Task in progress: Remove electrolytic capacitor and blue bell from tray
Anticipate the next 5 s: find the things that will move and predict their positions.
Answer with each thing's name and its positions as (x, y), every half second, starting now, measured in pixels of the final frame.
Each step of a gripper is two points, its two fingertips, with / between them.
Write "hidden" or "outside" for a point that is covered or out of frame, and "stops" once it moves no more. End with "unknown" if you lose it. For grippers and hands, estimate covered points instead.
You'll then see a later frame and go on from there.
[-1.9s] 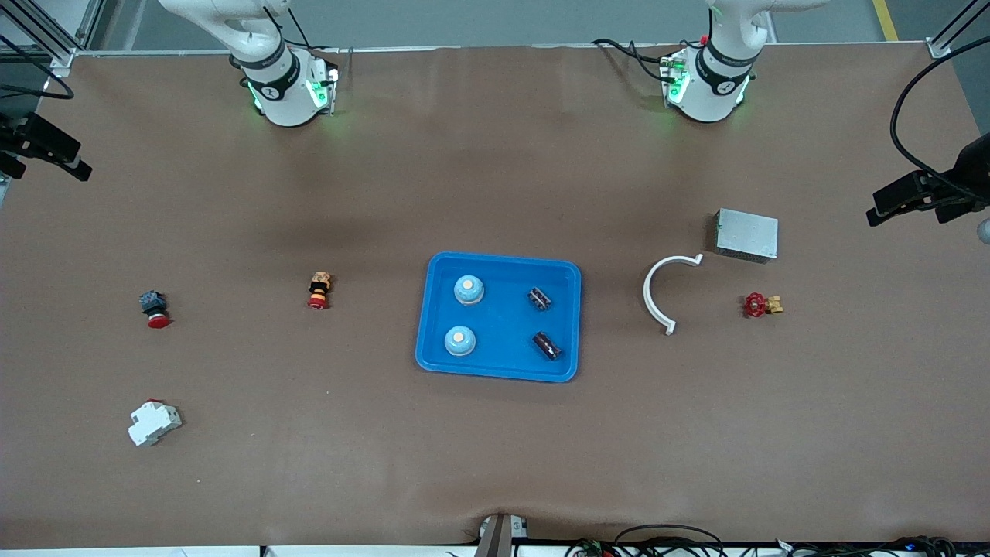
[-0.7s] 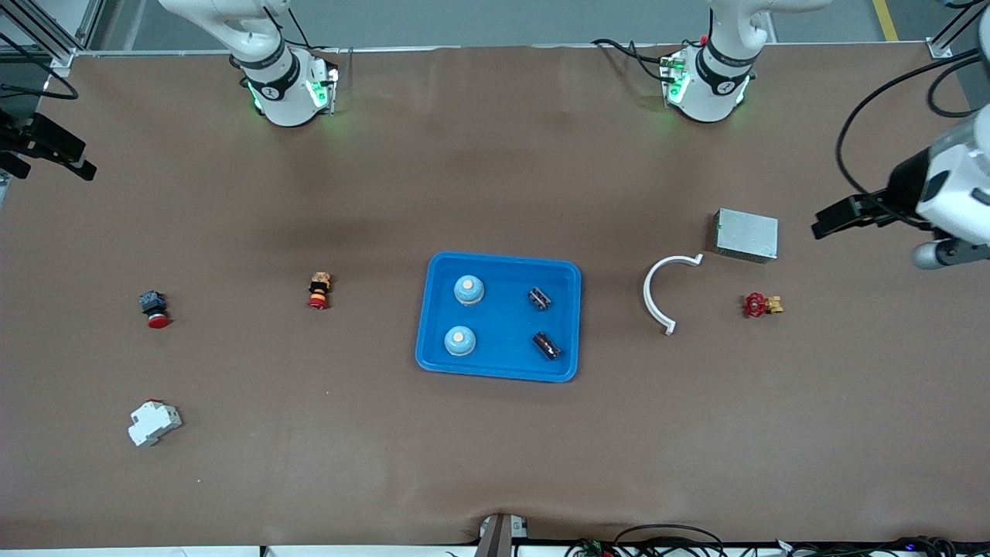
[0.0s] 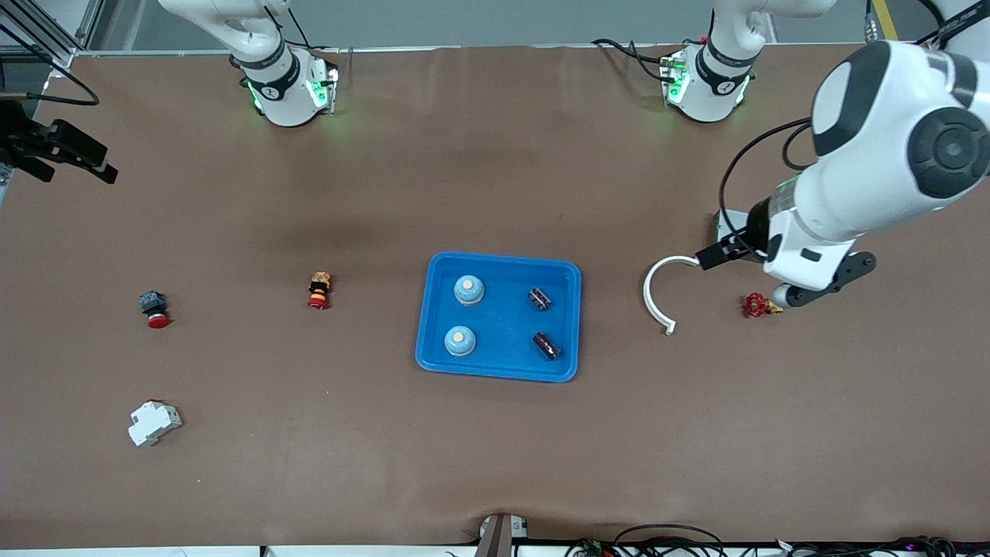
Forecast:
robot's left gripper: (701, 260)/(748, 237) (644, 271)/(684, 242) (573, 309)/(604, 275) (544, 311)/(570, 277) (536, 311)/(560, 279) (530, 314)/(554, 283) (525, 312)/(550, 282) (529, 301)/(537, 291) (530, 303)/(538, 291) (542, 306)/(550, 293) (605, 287)/(616, 274)
robot's right gripper: (56, 177)/(115, 179) (182, 200)/(235, 206) (339, 182)/(390, 188) (391, 201)/(438, 210) (431, 244)/(472, 255) (449, 266)/(487, 277) (453, 276)/(490, 287) (453, 281)/(491, 292) (460, 287)/(486, 294) (463, 283)/(490, 290) (410, 284)/(441, 283)

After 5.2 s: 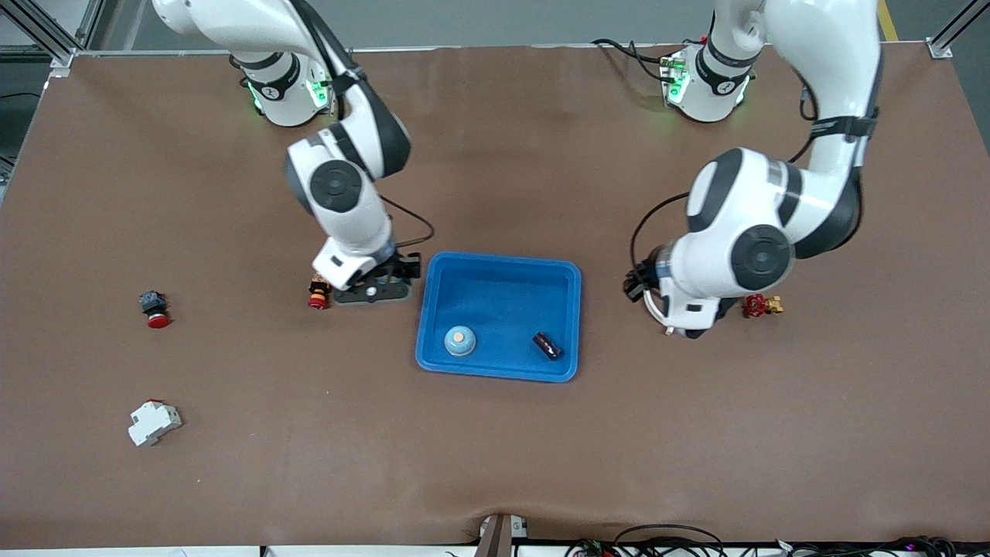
light blue bell: hidden (329, 296) (272, 303) (263, 310) (259, 315) stops
robot's left gripper: (630, 278)/(642, 267) (713, 271)/(727, 263) (786, 269)/(801, 265) (821, 289)/(837, 286) (816, 303)/(831, 301) (803, 306)/(818, 305) (797, 309)/(812, 307) (794, 311)/(810, 310) (793, 307)/(834, 302) (808, 280)/(854, 273) (783, 275)/(830, 260)
robot's right gripper: (378, 284)/(409, 281) (310, 296)/(339, 290) (255, 306)/(282, 296) (247, 313)/(272, 301) (242, 319)/(267, 307) (242, 321)/(268, 309) (239, 326)/(276, 309) (268, 316)/(308, 304) (351, 287)/(393, 286) (405, 270)/(448, 280) (430, 286)/(471, 298)

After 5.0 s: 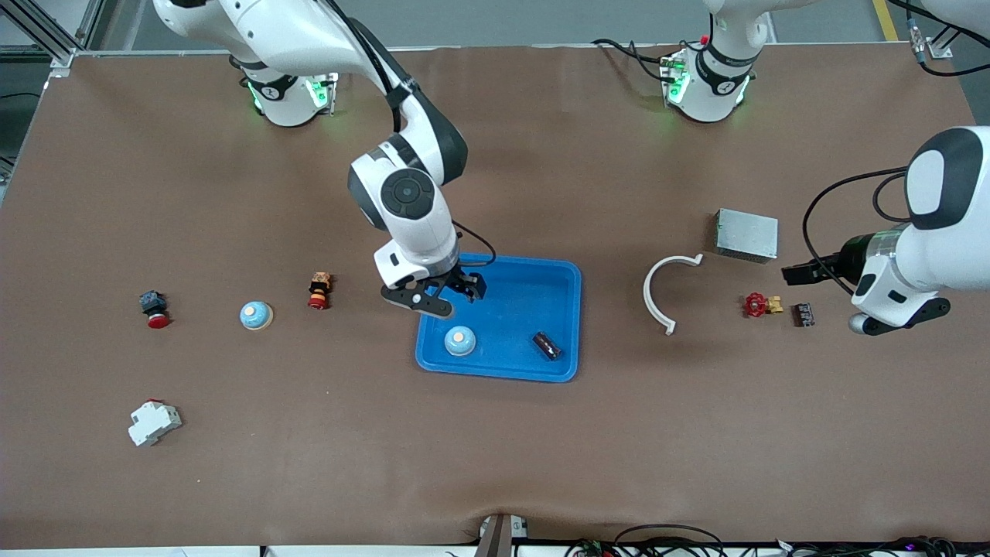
light blue bell: (459, 340) (459, 340) (459, 340) (460, 340) (463, 339) (466, 338) (460, 339) (416, 347) (372, 355) (326, 363) (282, 367)
robot's left gripper: (787, 273)/(834, 260) (726, 292)/(768, 265) (668, 338)/(699, 301) (622, 379)/(643, 338) (580, 401)/(594, 360) (549, 388)/(565, 350) (535, 376)/(553, 341) (538, 369)/(556, 334) (540, 364)/(559, 330) (533, 360)/(553, 326) (541, 352)/(548, 340)
robot's right gripper: (429, 284)/(470, 296) (437, 303)/(477, 315) (443, 320)/(482, 332) (441, 332)/(479, 344) (442, 334)/(480, 346) (452, 336)/(478, 345) (461, 326)/(487, 335) (433, 335)/(462, 341) (369, 356)/(399, 356) (310, 362)/(337, 356) (265, 370)/(291, 360)

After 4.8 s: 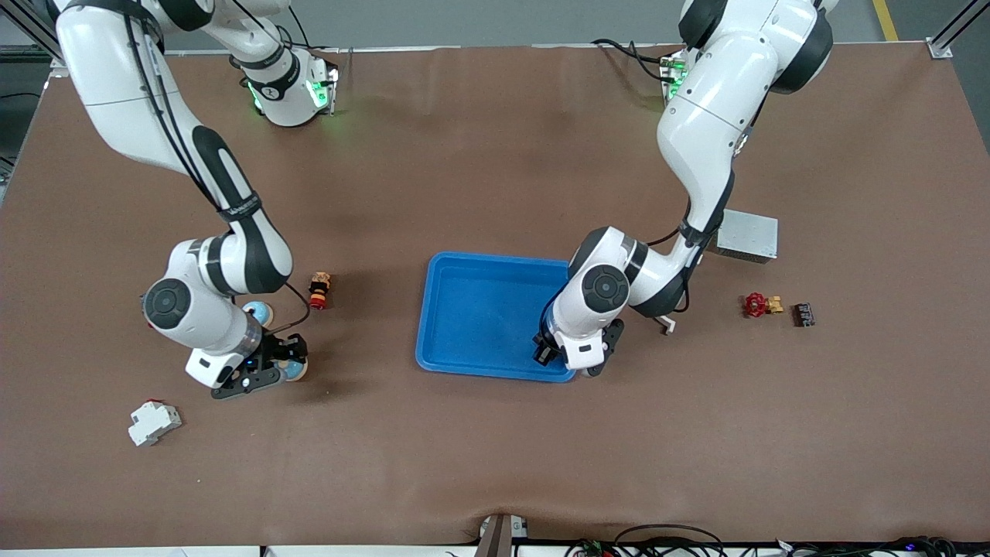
light blue bell: (291, 367) (266, 368) (252, 370) (246, 369) (241, 369) stops
robot's left gripper: (538, 354)/(549, 335) (543, 351)/(549, 340) (578, 331)/(586, 319) (664, 296)/(677, 287) (768, 245)/(783, 240) (825, 262)/(838, 259) (756, 301)/(769, 299) (730, 318)/(743, 315) (723, 322)/(735, 318) (715, 325)/(726, 321) (714, 327)/(725, 322)
robot's right gripper: (275, 368)/(302, 360) (250, 372)/(276, 361) (235, 373)/(261, 361) (228, 373)/(255, 361) (224, 373)/(250, 361) (222, 374)/(248, 362) (223, 376)/(249, 365) (213, 379)/(253, 362) (211, 381)/(251, 365) (204, 372)/(246, 361) (187, 361)/(233, 357)

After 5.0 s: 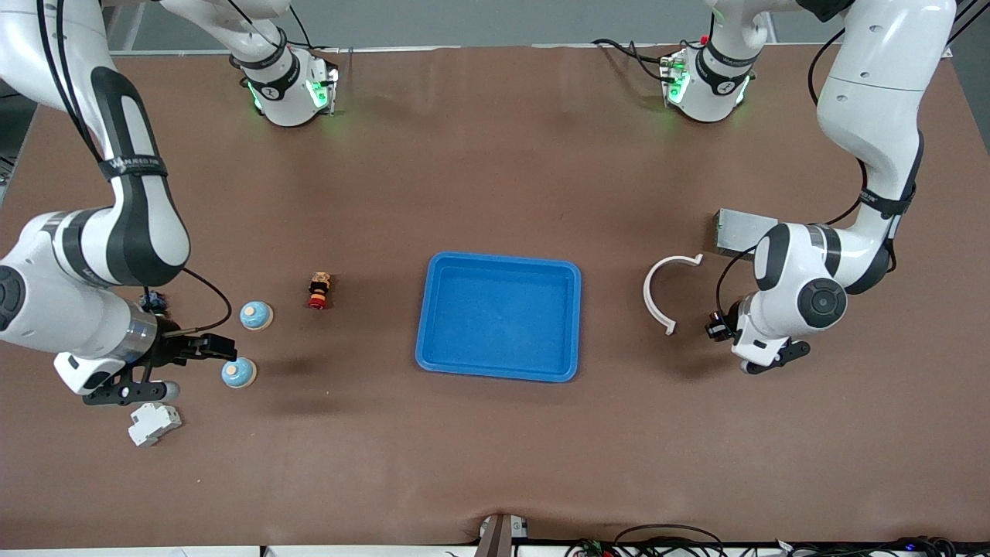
robot's left gripper: (714, 327)/(726, 322) (709, 331)/(733, 321) (733, 326)/(771, 310) (811, 278)/(855, 272) (834, 252)/(882, 246) (832, 249)/(886, 240) (835, 240)/(894, 233) (820, 239)/(880, 234) (816, 242)/(876, 233) (855, 243)/(914, 234) (852, 239)/(910, 231)
robot's right gripper: (186, 360)/(233, 356) (119, 331)/(172, 329) (60, 294)/(118, 296) (44, 246)/(106, 251) (50, 221)/(112, 224) (54, 212)/(116, 216) (52, 197)/(115, 200) (45, 203)/(109, 206) (44, 203)/(107, 208) (46, 213)/(109, 218) (49, 213)/(111, 218)

